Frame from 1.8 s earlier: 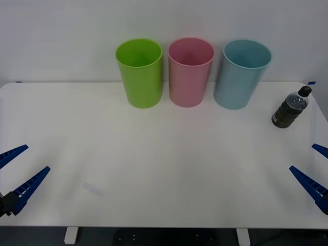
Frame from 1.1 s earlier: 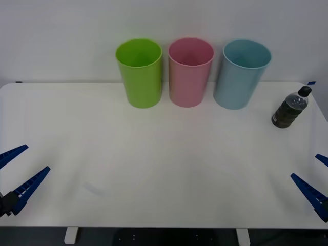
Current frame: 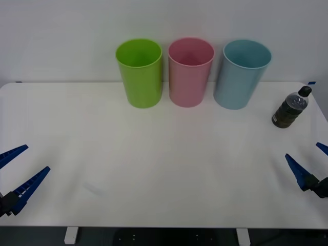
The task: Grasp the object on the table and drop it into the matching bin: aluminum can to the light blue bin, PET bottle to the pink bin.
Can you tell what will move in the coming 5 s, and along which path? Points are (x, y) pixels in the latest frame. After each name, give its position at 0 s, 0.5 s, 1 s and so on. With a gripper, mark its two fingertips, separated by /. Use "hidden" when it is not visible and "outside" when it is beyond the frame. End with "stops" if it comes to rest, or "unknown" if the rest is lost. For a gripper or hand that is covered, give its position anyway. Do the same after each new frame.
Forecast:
robot's right gripper: (288, 155)/(317, 145) (291, 143)/(323, 137) (288, 137)/(320, 131) (285, 129)/(315, 125) (281, 120)/(310, 119) (277, 110)/(305, 110) (277, 107)/(305, 108) (285, 107)/(295, 108) (288, 106)/(292, 106) (288, 108)/(292, 108) (284, 114)/(288, 114)

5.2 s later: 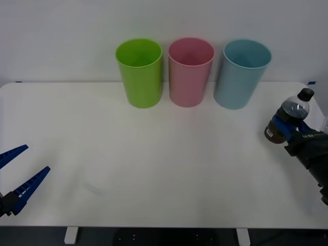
dark PET bottle with black cap: (289, 117) (283, 109) (275, 87) (264, 58) (246, 39) (225, 30) (207, 24) (195, 21) (194, 27) (187, 63) (185, 73)
robot's right gripper: (282, 117)/(286, 116) (275, 113)/(279, 112) (267, 89)/(270, 88) (256, 60)/(259, 59) (238, 40)/(242, 40) (217, 29)/(221, 28) (199, 23)/(202, 22) (190, 20)/(194, 19) (186, 22)/(199, 18) (179, 24)/(205, 15) (192, 33)/(217, 23)

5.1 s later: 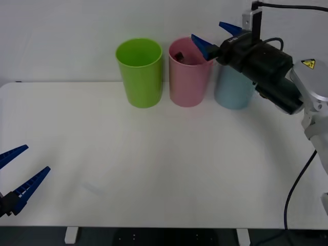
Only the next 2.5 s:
robot's right gripper: (195, 36)/(220, 25) (219, 60)/(243, 47) (241, 87)/(266, 69) (263, 113)/(286, 94) (282, 137)/(306, 118) (291, 146)/(316, 128)

